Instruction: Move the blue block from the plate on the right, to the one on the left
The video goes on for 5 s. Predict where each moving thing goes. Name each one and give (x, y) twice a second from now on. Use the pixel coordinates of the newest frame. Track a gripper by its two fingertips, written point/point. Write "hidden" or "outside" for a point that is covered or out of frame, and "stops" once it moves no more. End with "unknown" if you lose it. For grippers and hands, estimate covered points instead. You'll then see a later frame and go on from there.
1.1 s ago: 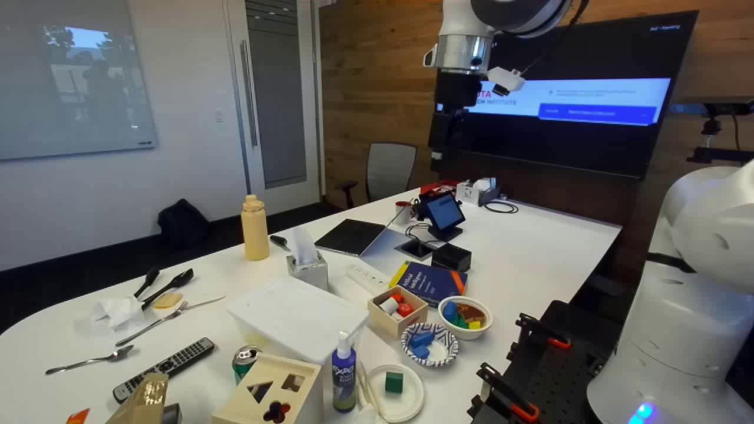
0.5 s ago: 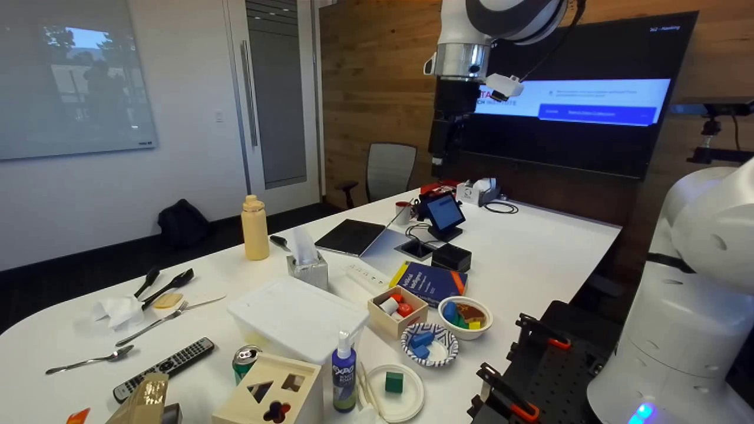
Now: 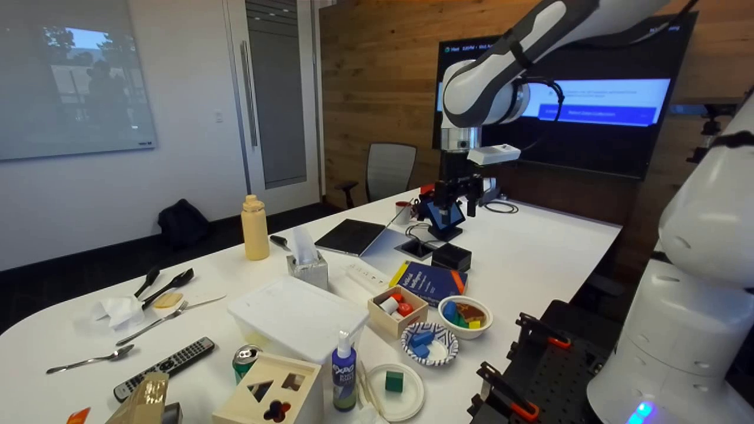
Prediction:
blue block: (450, 311) (450, 311) (450, 311) (450, 311) (450, 311) (450, 311) (451, 311) (457, 308) (455, 307) (450, 318) (444, 329)
gripper: (469, 216)/(446, 224) (466, 261)/(439, 264) (469, 281)/(440, 280) (480, 296)/(451, 293) (478, 307)/(448, 305) (474, 307)/(445, 306) (471, 309)/(446, 308) (465, 312)/(454, 311) (461, 305)/(450, 304) (446, 309)/(436, 310) (446, 329)/(436, 331)

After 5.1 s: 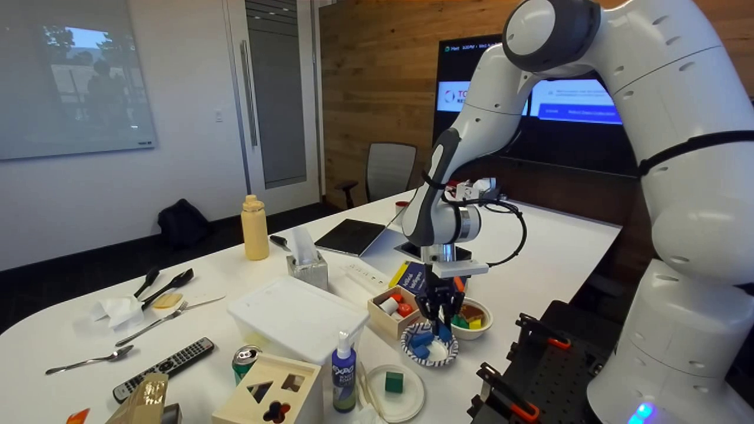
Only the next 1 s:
blue block: (443, 332) (436, 344) (432, 349)
gripper: (447, 331)/(437, 333) (453, 328)/(432, 332) (456, 289)/(428, 293)

